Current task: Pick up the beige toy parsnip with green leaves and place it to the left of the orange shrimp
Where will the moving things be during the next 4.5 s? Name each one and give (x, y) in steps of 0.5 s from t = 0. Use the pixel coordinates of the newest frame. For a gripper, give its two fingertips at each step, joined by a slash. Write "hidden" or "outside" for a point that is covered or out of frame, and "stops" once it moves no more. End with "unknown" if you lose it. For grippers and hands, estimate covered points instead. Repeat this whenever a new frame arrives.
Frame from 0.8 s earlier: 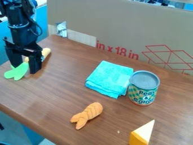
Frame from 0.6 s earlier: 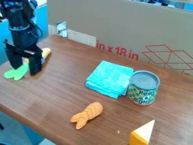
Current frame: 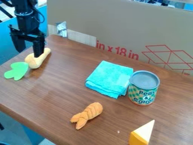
beige toy parsnip with green leaves: (29, 64) (29, 64) (29, 64) (31, 70) (30, 63) (36, 74) (43, 85) (49, 96) (53, 101) (57, 103)
black robot gripper: (20, 51)/(37, 57) (24, 54)/(41, 58) (29, 58)/(46, 61) (31, 64)/(45, 67) (29, 58)/(43, 62) (37, 70)/(50, 75) (44, 82)/(57, 88) (51, 94)/(64, 100) (56, 95)/(70, 102) (60, 92)/(75, 101)

